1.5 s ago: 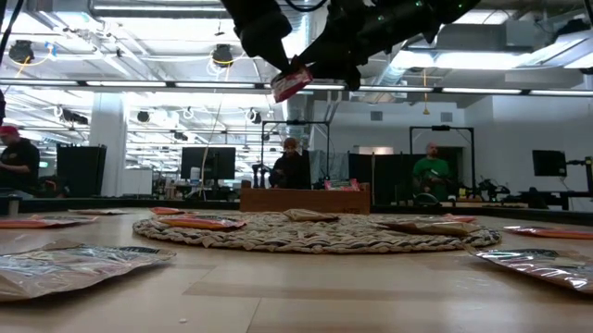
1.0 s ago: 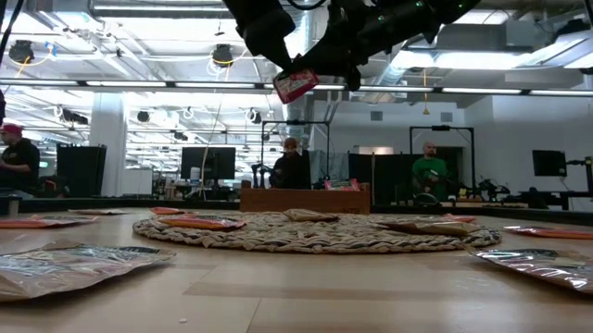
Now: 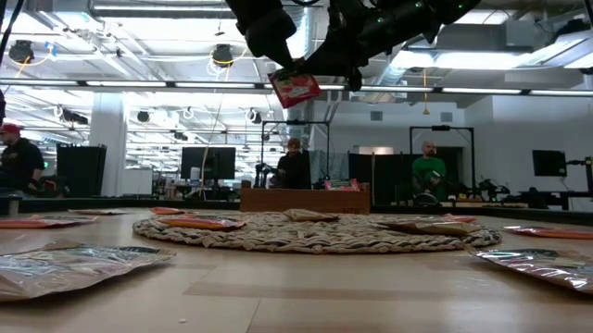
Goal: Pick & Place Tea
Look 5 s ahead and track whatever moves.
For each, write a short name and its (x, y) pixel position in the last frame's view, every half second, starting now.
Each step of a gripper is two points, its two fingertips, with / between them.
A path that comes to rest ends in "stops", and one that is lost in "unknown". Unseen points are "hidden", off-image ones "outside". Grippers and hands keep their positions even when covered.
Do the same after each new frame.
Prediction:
pink tea packet: (295, 87) (309, 103) (322, 119) (336, 135) (341, 145) (345, 154) (333, 153) (329, 154) (338, 164) (344, 174) (339, 181)
robot's left gripper: (290, 61)/(293, 66) (243, 83)/(245, 94) (195, 105)/(203, 111) (175, 92)/(186, 83) (168, 82)/(176, 68) (168, 88)/(176, 74) stops
robot's right gripper: (299, 71)/(299, 71) (318, 100)/(318, 100) (332, 111)/(332, 111) (339, 121)/(339, 121) (342, 133)/(342, 133) (348, 143)/(348, 143) (335, 123)/(335, 123) (327, 131)/(327, 131) (345, 152)/(345, 152) (348, 162)/(348, 162) (344, 168)/(344, 168)

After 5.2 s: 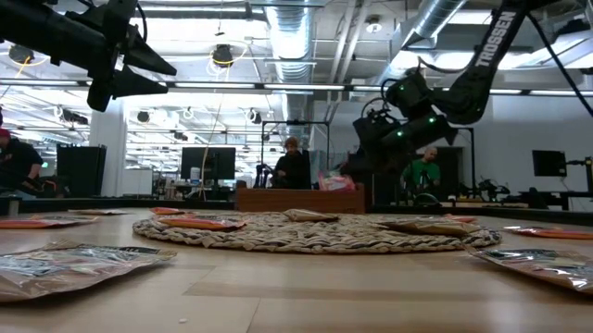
robot's right gripper: (339, 172)/(339, 172) (343, 173)/(343, 173) (341, 171)/(341, 171) (339, 171)/(339, 171) (340, 173)/(340, 173) (335, 173)/(339, 174) (334, 172)/(341, 172) (343, 160)/(345, 160) (343, 173)/(343, 173) (341, 168)/(341, 168) (331, 179)/(331, 179)

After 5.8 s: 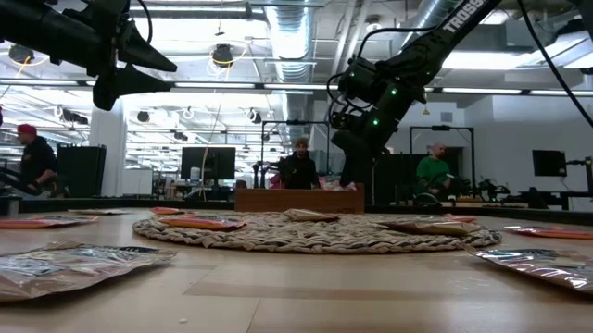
robot's left gripper: (173, 85)/(177, 69) (173, 85)/(177, 68) (173, 85)/(177, 68) (173, 85)/(177, 68) (172, 86)/(177, 67) (178, 77)/(182, 53) (198, 106)/(206, 86) (196, 123)/(205, 105) (195, 124)/(203, 107) stops
robot's right gripper: (340, 185)/(340, 185) (341, 195)/(341, 195) (335, 176)/(335, 176) (343, 113)/(343, 113) (421, 75)/(421, 75) (457, 84)/(457, 84) (485, 135)/(485, 135) (452, 147)/(451, 147) (447, 178)/(439, 177) (432, 204)/(424, 202) (441, 225)/(433, 223)

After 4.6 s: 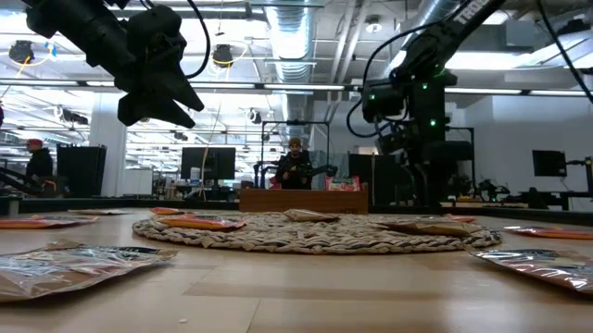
orange tea packet: (454, 218) (449, 213) (444, 208) (435, 179) (347, 105) (306, 137) (302, 170) (302, 178) (302, 179) (301, 181) (304, 184)
robot's right gripper: (430, 208)/(423, 206) (442, 227)/(435, 226) (441, 226)/(441, 226) (421, 183)/(421, 183) (341, 100)/(341, 100) (302, 126)/(302, 126) (303, 161)/(303, 161) (302, 166)/(302, 166) (301, 168)/(301, 168) (299, 172)/(301, 168) (304, 174)/(305, 171)

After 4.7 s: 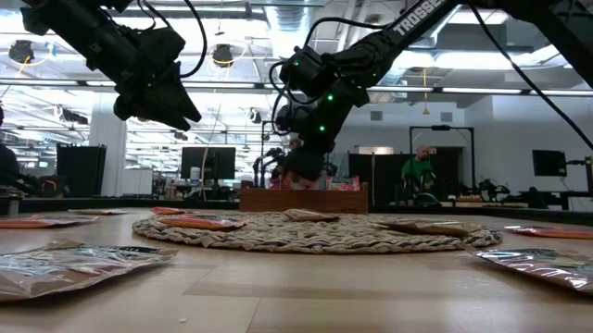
robot's right gripper: (300, 172)/(302, 168) (305, 174)/(305, 171) (299, 177)/(300, 173) (308, 168)/(309, 158) (321, 125)/(322, 117) (306, 142)/(305, 137) (298, 170)/(296, 165) (301, 176)/(298, 172) (305, 179)/(302, 175) (302, 178)/(299, 175) (305, 190)/(302, 186)

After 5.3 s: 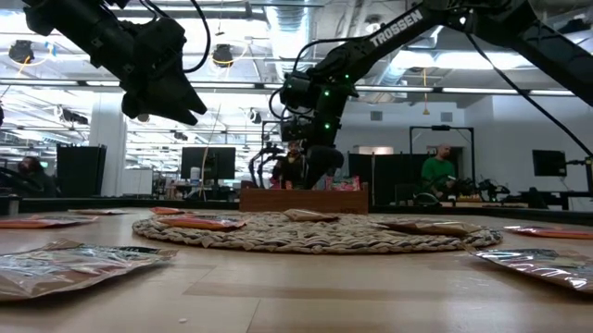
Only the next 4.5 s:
robot's right gripper: (305, 189)/(303, 185) (305, 184)/(305, 184) (311, 181)/(311, 181) (311, 182)/(310, 180) (322, 148)/(321, 146) (411, 107)/(407, 114) (500, 143)/(493, 150) (534, 192)/(524, 196) (528, 199)/(508, 204) (553, 226)/(531, 229)

